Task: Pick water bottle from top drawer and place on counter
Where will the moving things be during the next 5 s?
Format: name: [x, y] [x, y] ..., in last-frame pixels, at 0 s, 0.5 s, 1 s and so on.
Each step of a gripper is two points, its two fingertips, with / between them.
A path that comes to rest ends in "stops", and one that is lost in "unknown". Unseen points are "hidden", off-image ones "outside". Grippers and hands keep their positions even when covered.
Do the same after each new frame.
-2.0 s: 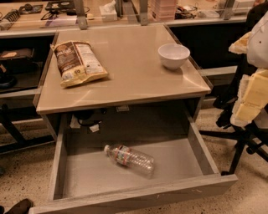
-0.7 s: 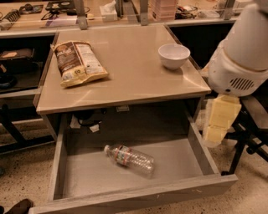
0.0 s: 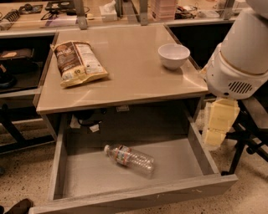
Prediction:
robot gripper with yellow fingers: [210, 148]/[200, 74] [179, 169]/[177, 99] [162, 176]/[165, 111] [151, 177]/[158, 116] [140, 178]/[150, 122] [133, 173]/[146, 120] [131, 172]/[144, 121] [124, 179]/[139, 131] [118, 186]/[133, 140] [118, 183]/[135, 138] [119, 180]/[136, 138]

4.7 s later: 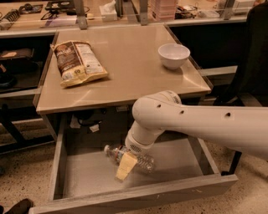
clear plastic water bottle: [131, 159] [131, 159] [130, 160] [130, 160] [130, 161] [129, 162] [129, 161] [129, 157] [133, 148] [131, 130] [128, 112]
robot gripper with yellow fingers: [119, 181]/[136, 137] [119, 180]/[136, 138] [119, 178]/[134, 142] [121, 175]/[132, 147] [122, 172]/[130, 153] [123, 171]/[130, 154] [122, 170]/[130, 154] [122, 166]/[130, 150] [124, 158]/[131, 141] [121, 140]/[129, 123] [118, 122]/[126, 105]

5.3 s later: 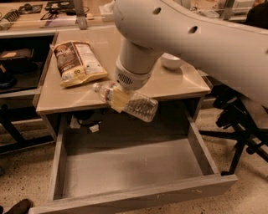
clear plastic water bottle: [127, 101] [126, 88] [127, 84] [129, 82] [135, 77] [139, 72] [139, 66] [137, 64] [137, 64] [137, 64] [139, 64]
robot gripper with yellow fingers: [116, 111]/[125, 93] [116, 97]/[126, 80] [117, 92]/[127, 76] [119, 89]/[130, 74] [125, 83]/[136, 70] [128, 78]/[139, 66] [128, 72]/[139, 60] [127, 70]/[138, 59] [127, 70]/[138, 59] [127, 70]/[138, 59] [127, 70]/[141, 57]

